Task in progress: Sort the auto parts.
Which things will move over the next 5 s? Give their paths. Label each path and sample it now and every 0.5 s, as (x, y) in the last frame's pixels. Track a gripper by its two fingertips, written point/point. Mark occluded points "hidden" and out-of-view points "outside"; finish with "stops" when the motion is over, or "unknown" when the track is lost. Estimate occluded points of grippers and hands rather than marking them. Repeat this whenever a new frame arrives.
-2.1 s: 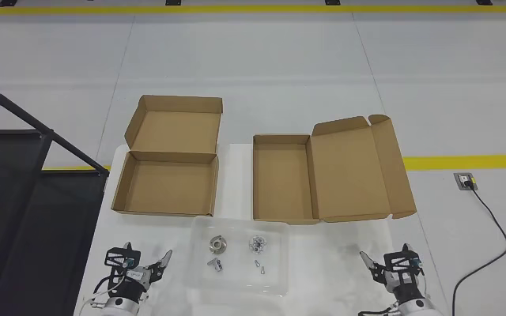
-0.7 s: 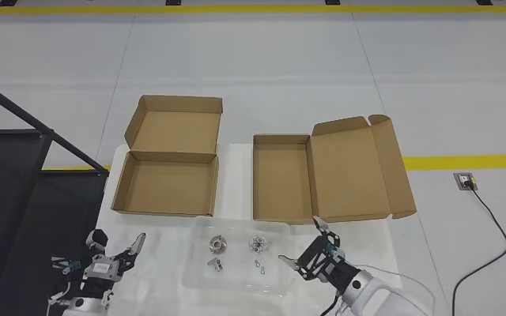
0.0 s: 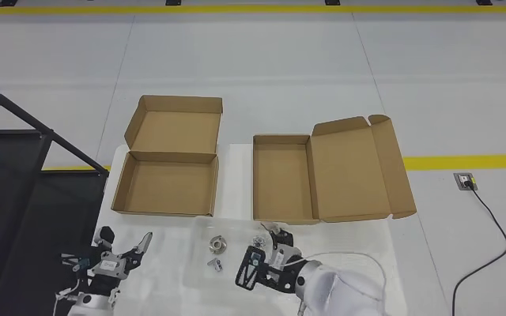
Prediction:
round perforated silver hub: (258, 244) (258, 244) (258, 244) (258, 244) (255, 241) (260, 192) (270, 161) (270, 164) (276, 175) (280, 181) (281, 181)
robot's right gripper: (247, 274)/(269, 218) (240, 288)/(248, 234) (249, 275)/(265, 229) (253, 260)/(264, 233) (247, 252)/(255, 231) (256, 207)/(266, 184) (260, 172)/(273, 151) (261, 173)/(274, 155) (270, 182)/(283, 168) (275, 187)/(287, 174) (270, 192)/(296, 167)

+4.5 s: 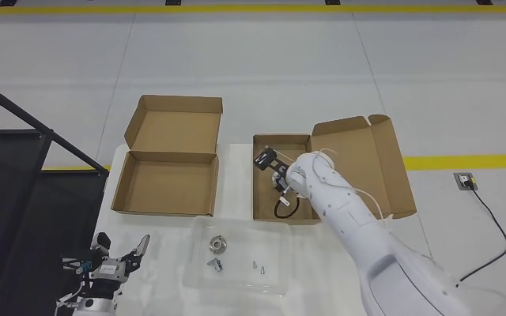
robot's right gripper: (275, 187)/(287, 174) (269, 192)/(296, 166) (258, 178)/(284, 148) (248, 209)/(272, 168) (251, 245)/(270, 197) (245, 253)/(265, 204) (234, 275)/(266, 237) (234, 274)/(271, 242) (235, 272)/(274, 250) (245, 267)/(262, 259) (245, 266)/(260, 260)

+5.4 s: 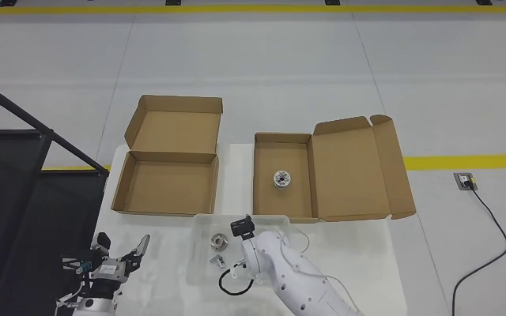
robot's right gripper: (249, 263)/(258, 260) (243, 254)/(243, 254) (262, 211)/(262, 211) (265, 196)/(265, 195) (269, 201)/(270, 200) (273, 199)/(274, 199) (271, 200)/(279, 197) (271, 198)/(281, 194) (271, 207)/(282, 201) (253, 254)/(266, 239) (252, 266)/(265, 256)

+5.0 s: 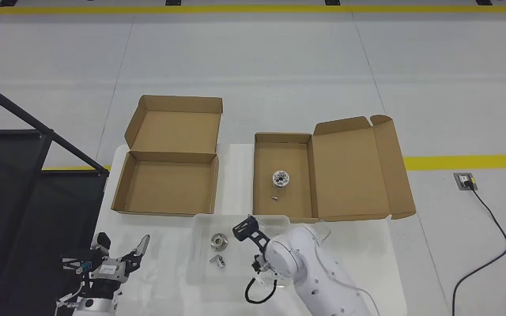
small silver bolt: (275, 198) (275, 198) (275, 198) (275, 198) (274, 197) (269, 201) (262, 198) (259, 192) stops
robot's right gripper: (252, 266)/(265, 256) (256, 268)/(270, 259) (260, 268)/(272, 260) (266, 265)/(268, 263) (266, 238)/(266, 238) (279, 196)/(280, 195) (288, 188)/(289, 188) (291, 191)/(292, 190) (286, 190)/(295, 188) (287, 189)/(294, 187) (280, 195)/(287, 192)

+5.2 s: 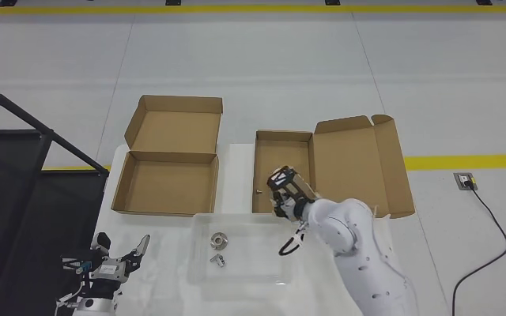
robot's left gripper: (99, 235)/(151, 237) (99, 235)/(151, 237) (112, 217)/(166, 233) (166, 204)/(192, 256) (188, 210)/(201, 266) (214, 222)/(206, 272) (233, 244)/(203, 282) (231, 238)/(203, 275) (240, 241)/(207, 272) (245, 243)/(211, 269) (246, 247)/(214, 270)
robot's right gripper: (268, 202)/(274, 198) (249, 236)/(264, 213) (244, 251)/(269, 206) (255, 287)/(273, 225) (261, 301)/(275, 235) (261, 302)/(275, 236) (292, 295)/(317, 238) stops

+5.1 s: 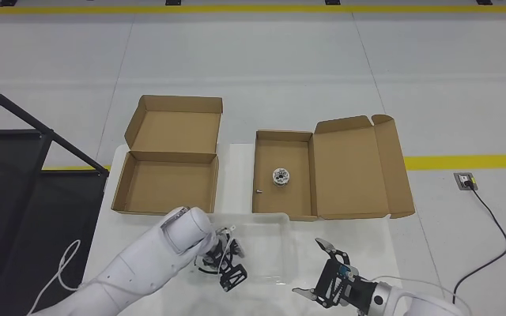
robot's left gripper: (245, 248)/(213, 271) (235, 259)/(225, 266) (238, 252)/(235, 254) (229, 241)/(226, 243) (225, 241)/(221, 243) (211, 204)/(209, 207) (190, 188)/(188, 191) (164, 180)/(163, 184) (157, 178)/(157, 181) (156, 159)/(158, 190) (161, 160)/(163, 196)

